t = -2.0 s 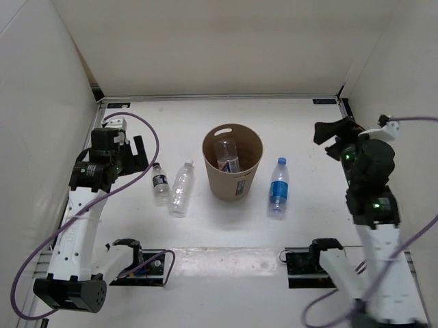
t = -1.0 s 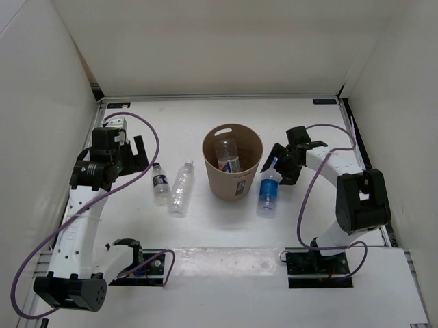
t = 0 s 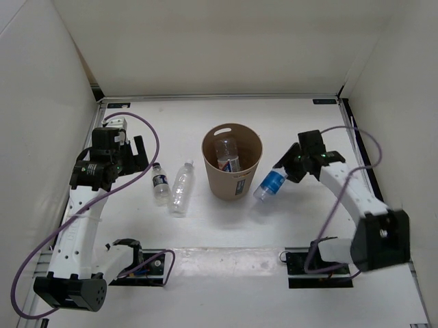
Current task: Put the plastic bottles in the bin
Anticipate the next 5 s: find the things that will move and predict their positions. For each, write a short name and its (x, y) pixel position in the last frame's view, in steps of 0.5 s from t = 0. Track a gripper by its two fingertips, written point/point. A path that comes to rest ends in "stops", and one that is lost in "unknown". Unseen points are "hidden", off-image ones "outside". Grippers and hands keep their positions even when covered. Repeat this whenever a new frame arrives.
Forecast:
blue-label plastic bottle: (276, 178) (314, 145) (270, 126) (251, 128) (245, 145) (241, 149) stops
robot's left gripper: (122, 167)/(147, 162) (122, 167)/(147, 162) (121, 167)/(146, 162) (121, 167)/(146, 162) (121, 167)/(146, 162) (130, 167)/(154, 163) (151, 174)/(171, 171) (147, 183)/(168, 178) (148, 189)/(169, 184) (149, 190)/(170, 187) (156, 193)/(171, 190)
robot's right gripper: (276, 167)/(285, 176) (315, 130)/(328, 138) (250, 116)/(266, 113) (245, 118)/(259, 115) (242, 124)/(263, 123) (244, 126)/(268, 124) (266, 139)/(290, 135) (267, 143)/(289, 139) (272, 145)/(292, 140) (281, 146)/(300, 141) (287, 147)/(306, 142)

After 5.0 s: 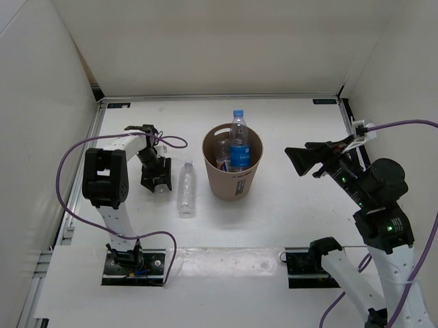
small dark-label Pepsi bottle: (159, 182) (153, 175) hidden hidden hidden (220, 154) stops
clear bottle with white cap: (187, 189) (186, 189) (184, 189) (186, 189) (187, 189) (186, 190) (187, 189) (187, 189) (190, 187) (191, 183) (180, 157)
robot's left gripper: (156, 193)/(171, 190) (145, 183)/(161, 182) (157, 128)/(177, 128) (213, 126)/(231, 132) (212, 134)/(234, 141) (192, 125)/(218, 131) (146, 153)/(173, 149) (174, 176)/(197, 173) (180, 185)/(201, 181) (185, 187)/(201, 183) (173, 162)/(189, 158)
robot's right gripper: (287, 147)/(305, 142) (288, 148)/(307, 144) (290, 152)/(309, 147) (295, 157)/(315, 151) (296, 159)/(317, 154) stops

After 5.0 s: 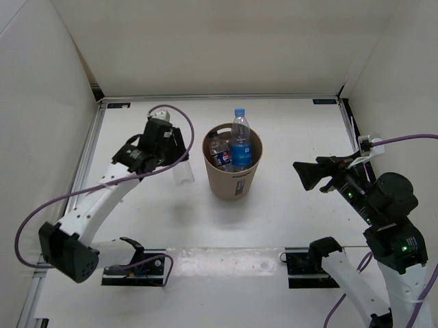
blue-label plastic bottle: (241, 147) (241, 147) (241, 147) (242, 148) (244, 149) (250, 152) (249, 151) hidden (249, 151) stops
clear bottle with white cap: (179, 156) (186, 112) (247, 130) (244, 140) (234, 148) stops
robot's left gripper: (172, 158)/(188, 154) (178, 114)/(198, 113) (236, 128)/(256, 133) (231, 140)/(250, 142) (226, 150)/(246, 149) (221, 154)/(245, 152) (218, 148)/(245, 147) (206, 124)/(238, 125) (104, 149)/(134, 145) (125, 164)/(154, 162) (129, 178)/(155, 172)
robot's right gripper: (295, 162)/(316, 157) (293, 161)/(313, 157) (292, 161)/(313, 157) (292, 162)/(312, 158) (291, 163)/(312, 159) (291, 163)/(311, 159) (291, 163)/(311, 159) (292, 160)/(313, 159) (289, 157)/(309, 160) stops

